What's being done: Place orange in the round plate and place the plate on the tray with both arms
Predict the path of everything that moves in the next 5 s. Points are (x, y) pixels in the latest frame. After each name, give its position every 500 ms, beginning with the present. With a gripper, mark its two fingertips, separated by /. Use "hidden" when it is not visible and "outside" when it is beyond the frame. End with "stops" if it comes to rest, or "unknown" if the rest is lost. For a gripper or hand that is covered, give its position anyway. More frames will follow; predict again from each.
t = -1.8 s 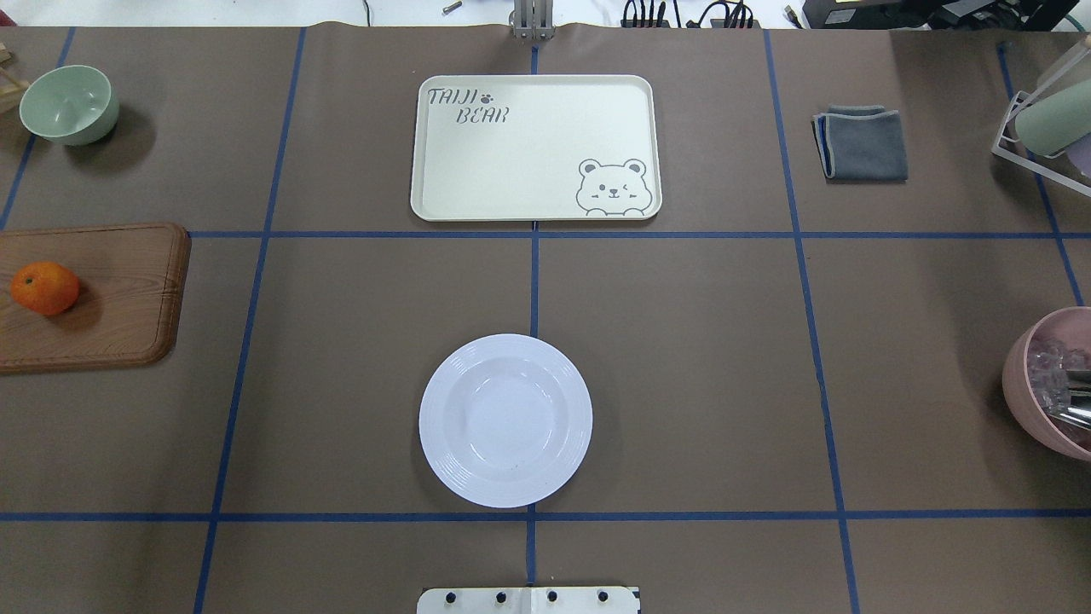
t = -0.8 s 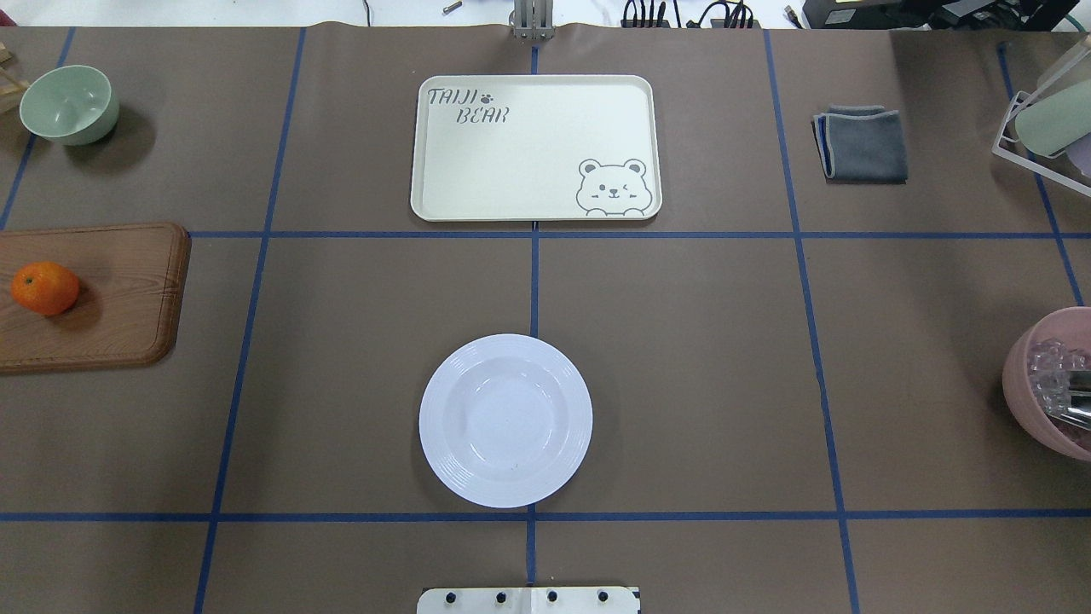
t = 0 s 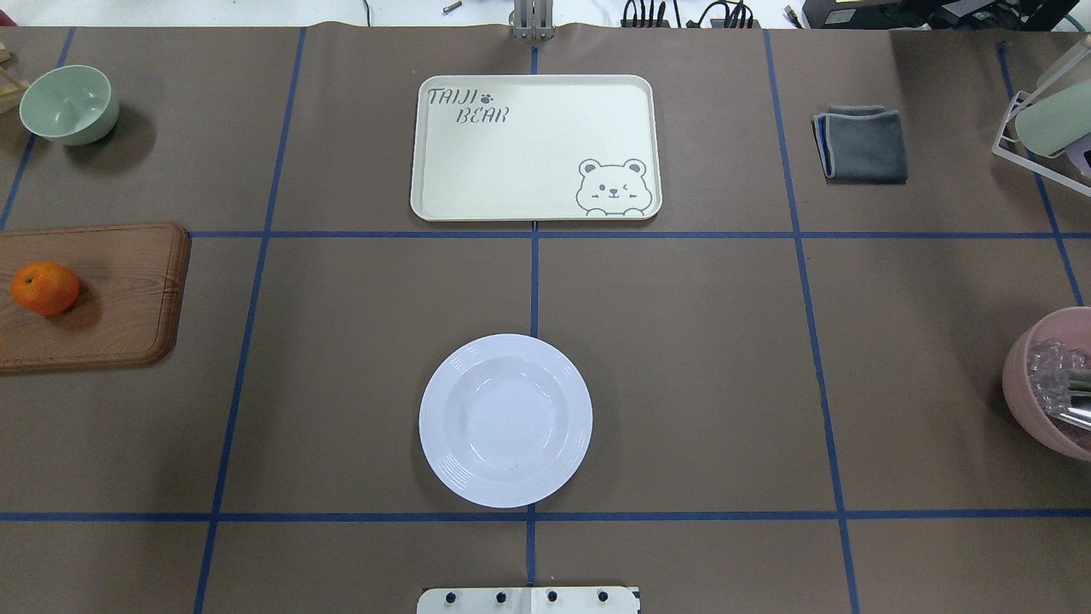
orange: (46, 288) (46, 288) (46, 288) (46, 288) (46, 288) (56, 287) (91, 276) (187, 268) (365, 335) (459, 374) (483, 389)
robot's left gripper: outside outside outside/(20, 239) (3, 246)/(61, 256) (17, 264)/(72, 275) (36, 276)/(83, 287) (71, 262)/(112, 269) (163, 250)/(211, 248) (356, 316)/(409, 306) (475, 385)/(527, 372) (494, 403)/(544, 391)
robot's right gripper: (1074, 151)/outside (948, 178)/(1013, 170) (861, 220)/(929, 220) (855, 223)/(923, 223) (855, 223)/(923, 223) (856, 223)/(924, 223) (852, 224)/(920, 224) (814, 224)/(877, 232) (758, 231)/(818, 251) (736, 242)/(795, 265) (732, 244)/(791, 266)

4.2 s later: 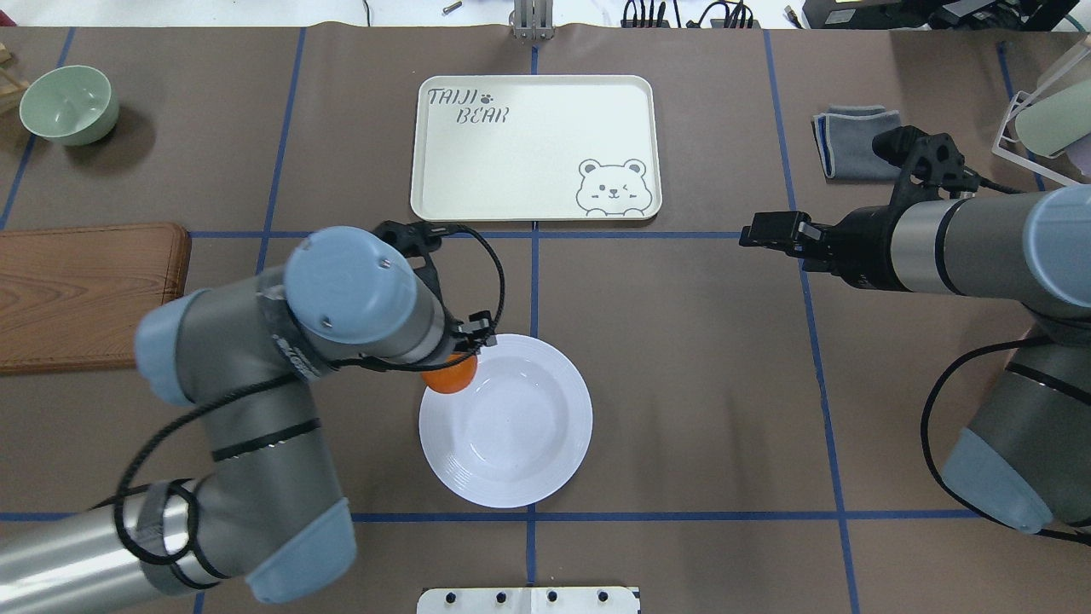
orange: (447, 365) (470, 381) (494, 396) (513, 409) (513, 409) (513, 409) (513, 409) (513, 409) (513, 409) (510, 400) (504, 382)
robot's left gripper: (422, 357)/(476, 346) (494, 400)/(544, 388) (487, 403)/(545, 390) (461, 373)/(530, 360) (316, 275)/(391, 270) (137, 214)/(216, 220) outside outside outside outside outside
robot's right gripper: (743, 238)/(802, 260) (734, 243)/(792, 265) (730, 245)/(789, 268) (711, 253)/(765, 282) (665, 298)/(712, 337) (624, 388)/(665, 427) (606, 442)/(645, 481) (559, 455)/(591, 492) (563, 430)/(591, 463) (554, 418)/(580, 448) (558, 423)/(566, 432)

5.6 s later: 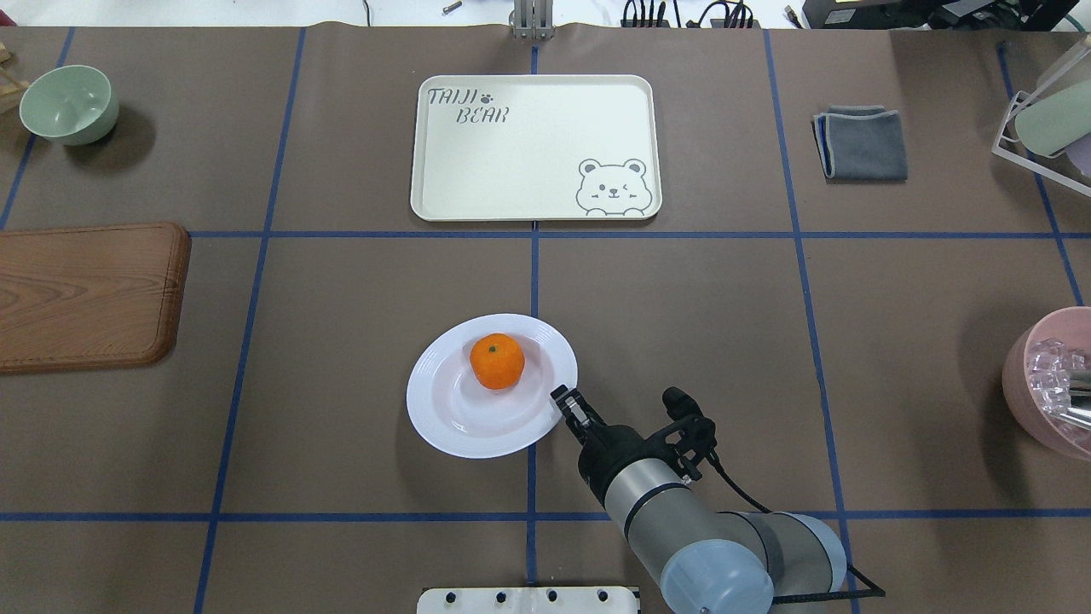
orange: (496, 360) (476, 346) (471, 257) (486, 150) (513, 96) (526, 97) (528, 106) stops
white round plate: (493, 385) (484, 365) (477, 275) (489, 166) (513, 109) (523, 109) (520, 119) stops
robot's right gripper: (559, 392)/(563, 398) (547, 356)/(548, 359) (541, 276)/(542, 279) (548, 165)/(548, 168) (568, 110)/(568, 114) (562, 130)/(563, 136) (539, 143)/(560, 180) (568, 138)/(618, 170) (696, 117)/(758, 129) (894, 111)/(961, 104) (1069, 168)/outside

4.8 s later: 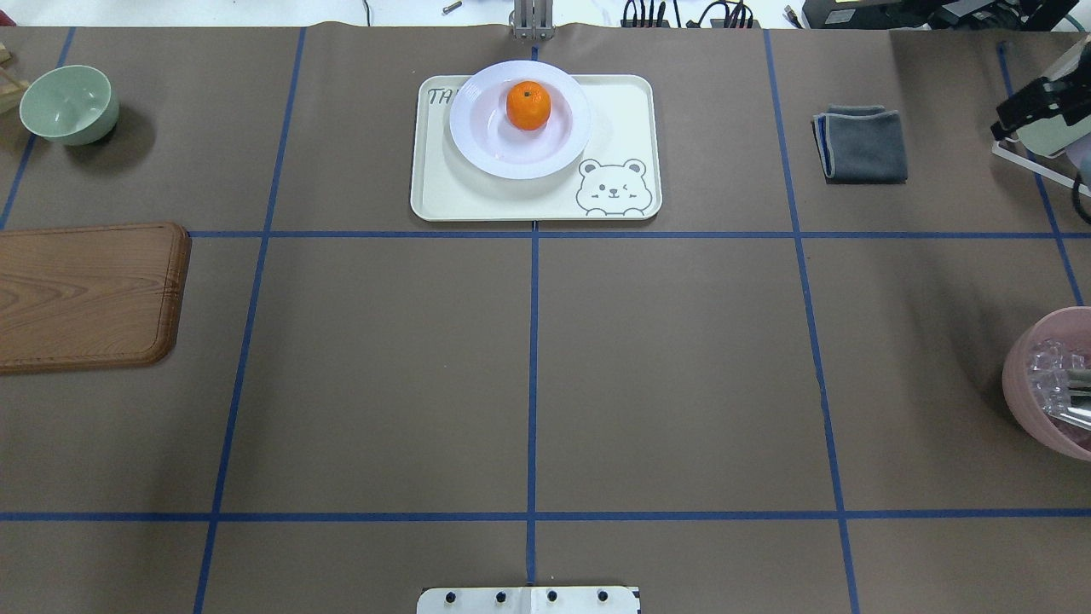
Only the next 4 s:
robot's right gripper: (1000, 134)/(1067, 120) outside outside outside stops

